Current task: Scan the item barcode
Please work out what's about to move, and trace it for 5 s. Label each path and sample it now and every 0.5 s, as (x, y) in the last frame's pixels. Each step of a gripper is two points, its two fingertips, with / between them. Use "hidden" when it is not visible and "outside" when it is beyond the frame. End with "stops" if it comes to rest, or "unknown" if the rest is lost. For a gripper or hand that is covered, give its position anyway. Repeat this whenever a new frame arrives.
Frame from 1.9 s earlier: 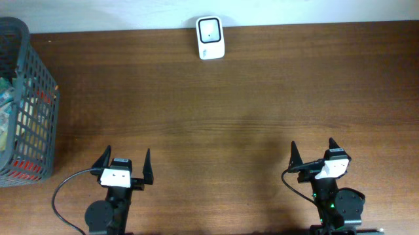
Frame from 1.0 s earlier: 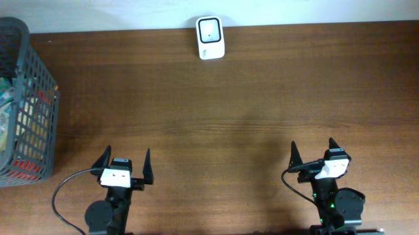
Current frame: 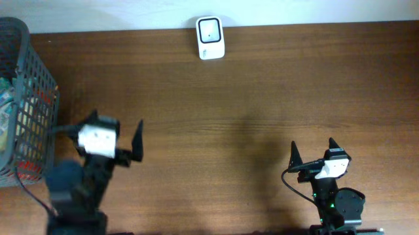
pale yellow snack bag: (8, 121) hidden hidden (8, 121) (8, 121) (9, 119) (12, 98) (48, 51) (118, 85) (188, 119) (202, 126)
robot's left gripper: (98, 111)/(140, 120) (66, 15)/(113, 24) outside outside outside outside/(13, 116) outside (82, 44)/(82, 44) (187, 98)/(214, 102) outside outside/(14, 112)

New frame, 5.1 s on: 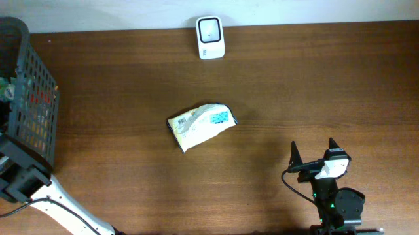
white tube with gold cap: hidden hidden (115, 40) (172, 107) (176, 111) stops
robot's left gripper: outside/(17, 119) outside (109, 50)/(109, 50) (168, 119)/(177, 119) (24, 27)/(73, 17) outside/(1, 72) outside/(9, 95) (2, 119)/(2, 119) outside outside/(6, 109) outside/(4, 115)

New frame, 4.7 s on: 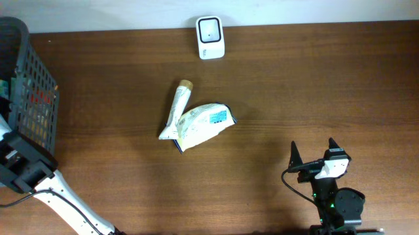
small green tissue pack: (3, 89) hidden hidden hidden hidden (150, 123) stops
robot's left gripper: outside/(4, 115) outside outside outside (147, 108)/(147, 108) (83, 54)/(122, 46) outside outside/(14, 79) outside/(16, 88) outside/(27, 80) (2, 96)/(25, 87)

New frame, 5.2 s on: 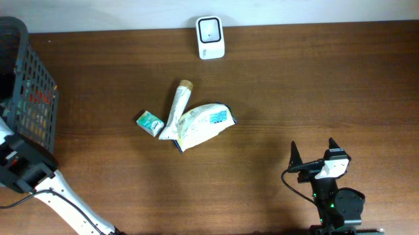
teal wipes packet: hidden (4, 99) hidden hidden hidden (111, 72) (186, 131) stops
robot's left gripper: (1, 94)/(22, 85) outside/(18, 73) (8, 101)/(29, 93) (21, 104)/(21, 104) outside (149, 75)/(149, 75) (186, 127)/(208, 137) (8, 21)/(56, 16) outside outside/(5, 86) outside/(12, 69)

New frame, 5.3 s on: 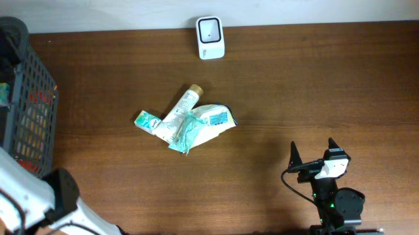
teal wipes packet: (187, 133) (183, 134) (179, 136) (179, 136) (179, 136) (179, 136) (179, 136) (179, 136) (179, 136) (174, 140) (166, 147)
robot's left gripper: outside/(15, 38) (30, 99)/(81, 84) outside outside outside/(10, 84) outside/(6, 90) outside/(8, 95) outside/(1, 75) outside/(11, 73) (26, 72)/(60, 57) (27, 54)/(52, 31)

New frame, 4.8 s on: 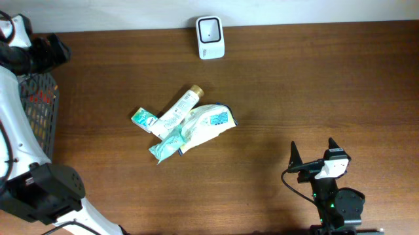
teal wipes packet: (168, 144) (162, 150) stops
grey plastic basket: (24, 104) (24, 104) (19, 105) (14, 107) (13, 108) (14, 111) (15, 117) (17, 127) (18, 131) stops
robot's left gripper: (40, 66)/(70, 50) (15, 81)/(26, 72) (24, 89)/(24, 89) outside outside outside outside outside (25, 53)/(31, 45) (92, 56)/(124, 28) outside

